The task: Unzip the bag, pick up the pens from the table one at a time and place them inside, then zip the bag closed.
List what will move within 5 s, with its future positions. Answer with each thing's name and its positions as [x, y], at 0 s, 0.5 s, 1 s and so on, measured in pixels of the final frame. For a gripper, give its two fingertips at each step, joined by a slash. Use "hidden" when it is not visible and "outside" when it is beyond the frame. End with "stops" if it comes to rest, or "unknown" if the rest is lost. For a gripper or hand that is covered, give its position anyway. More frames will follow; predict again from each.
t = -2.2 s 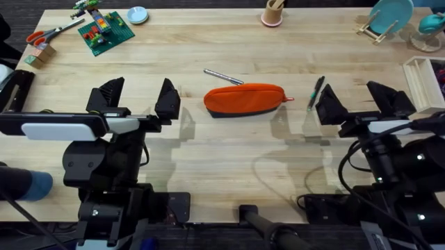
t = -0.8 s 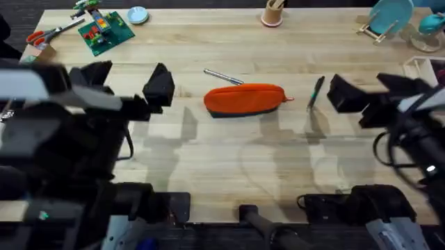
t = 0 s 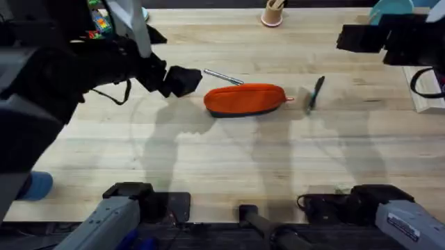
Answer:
robot's left gripper: [167, 40]/[196, 67] [185, 54]/[204, 86] [191, 55]/[207, 89] [191, 56]/[206, 91] [195, 68]/[207, 98] [199, 77]/[208, 106] [207, 79]/[214, 107] [211, 82]/[217, 108] [214, 90]/[216, 100] [216, 95]/[216, 95] [216, 95]/[216, 95]
robot's right gripper: [344, 37]/[386, 39] [344, 36]/[386, 39] [344, 36]/[386, 39] [344, 36]/[386, 39] [344, 36]/[386, 39] [344, 36]/[386, 39] [344, 36]/[386, 39] [344, 36]/[386, 39] [344, 36]/[386, 39] [344, 38]/[386, 40] [335, 44]/[373, 37]

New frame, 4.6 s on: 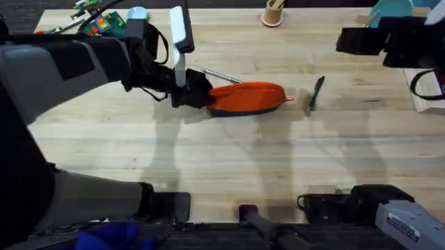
robot's right gripper: [343, 40]/[385, 42] [340, 43]/[375, 36] [340, 52]/[363, 39] [339, 63]/[362, 38] [326, 73]/[339, 40] [318, 81]/[325, 49] [312, 93]/[315, 64] [314, 101]/[315, 73] [310, 102]/[311, 74] [303, 104]/[302, 75] [298, 105]/[296, 75]

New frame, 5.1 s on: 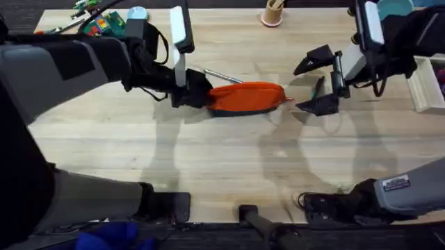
robot's right gripper: [297, 104]/[295, 75] [293, 102]/[292, 74] [282, 109]/[279, 83] [281, 105]/[279, 87] [280, 96]/[280, 96] [282, 94]/[282, 94] [285, 91]/[285, 91] [286, 88]/[286, 88] [286, 82]/[286, 82] [280, 82]/[280, 82] [271, 79]/[271, 79]

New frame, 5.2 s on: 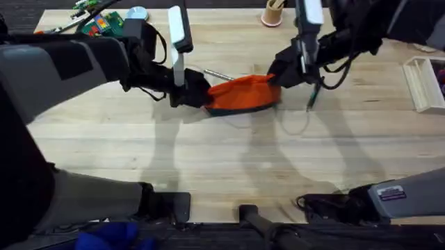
robot's right gripper: [267, 79]/[267, 79] [254, 75]/[254, 75] [258, 76]/[258, 76] [267, 71]/[267, 71] [265, 70]/[265, 70] [262, 72]/[262, 72] [257, 73]/[257, 73] [257, 76]/[257, 76] [252, 68]/[252, 68] [250, 65]/[250, 65] [247, 57]/[247, 57]

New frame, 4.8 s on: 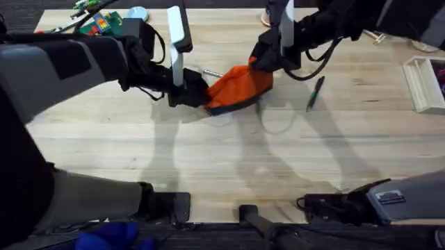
orange zippered pencil bag: [239, 90] [241, 86] [242, 82] [245, 78] [248, 75] [250, 74] [251, 73] [248, 83] [245, 92] stops
robot's right gripper: [248, 62]/[248, 62] [245, 54]/[245, 54] [246, 50]/[246, 50] [245, 43]/[245, 43] [251, 34]/[251, 33] [253, 32]/[253, 32] [257, 30]/[257, 30] [264, 26]/[264, 25] outside [276, 37]/outside [272, 66]/[277, 26]

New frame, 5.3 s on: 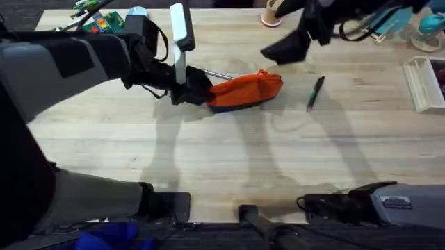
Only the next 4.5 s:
robot's right gripper: [262, 49]/[275, 16] [268, 33]/[298, 36] [262, 42]/[291, 42] [255, 60]/[281, 56] [253, 70]/[278, 66] [252, 72]/[272, 68] [257, 72]/[264, 70] [262, 73]/[262, 73] [260, 72]/[260, 72] [248, 70]/[248, 70]

